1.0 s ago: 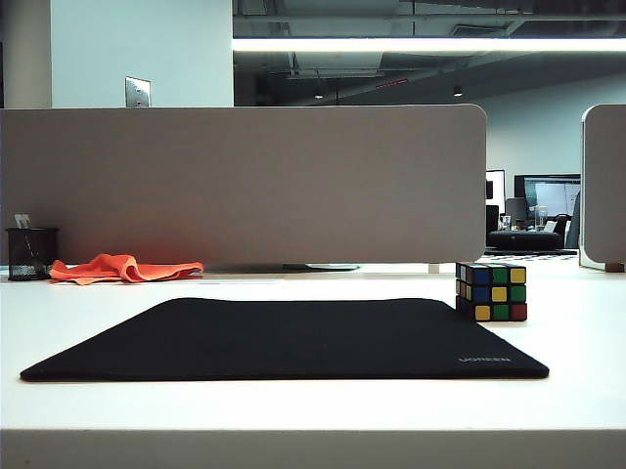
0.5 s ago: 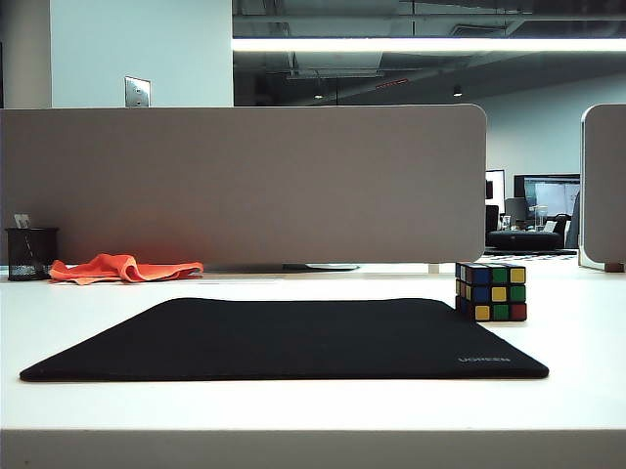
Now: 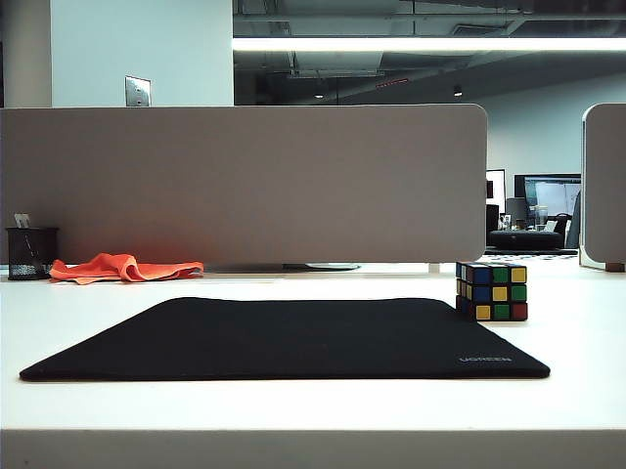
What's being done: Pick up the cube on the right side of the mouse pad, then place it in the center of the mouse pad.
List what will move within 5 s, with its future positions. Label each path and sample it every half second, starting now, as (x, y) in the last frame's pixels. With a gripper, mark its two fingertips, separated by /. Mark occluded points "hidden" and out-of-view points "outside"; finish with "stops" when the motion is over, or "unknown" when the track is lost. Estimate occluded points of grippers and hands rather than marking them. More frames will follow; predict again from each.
Rubik's cube: (491, 291) (491, 291) (491, 291) (491, 291) (491, 291) (491, 291) (491, 291) (495, 289) (456, 228) (372, 147) (325, 257)
robot's left gripper: outside outside outside (38, 43)/(57, 35) (60, 79)/(90, 68) (66, 81)/(97, 69) stops
robot's right gripper: outside outside outside (534, 75)/(612, 81) (507, 146)/(585, 148) (459, 203)/(529, 208) (462, 267)/(532, 267) (474, 273)/(523, 273) (476, 191)/(525, 193) (349, 110)/(394, 125) (307, 249)/(354, 254)

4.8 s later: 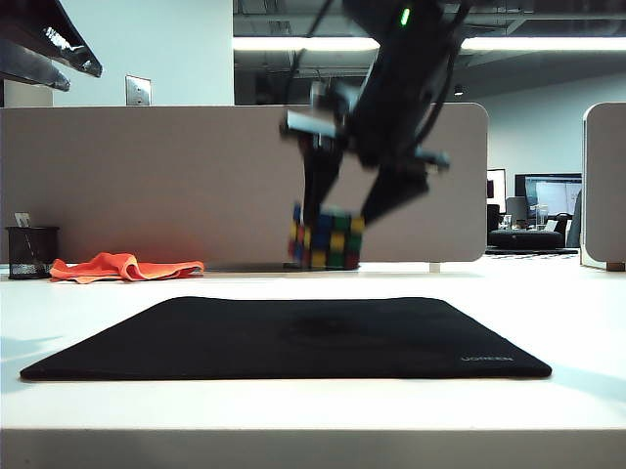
Rubik's cube: (326, 238) (323, 288) (324, 294) stops
robot's left gripper: (65, 83)/(97, 70) (65, 83)/(96, 70) (66, 81)/(95, 69) (18, 16)/(24, 14) outside outside outside outside outside outside outside
robot's right gripper: (309, 217)/(356, 224) (303, 270)/(354, 274) (326, 192)/(346, 195) (507, 23)/(508, 23) (612, 4)/(613, 4) outside outside outside outside stops

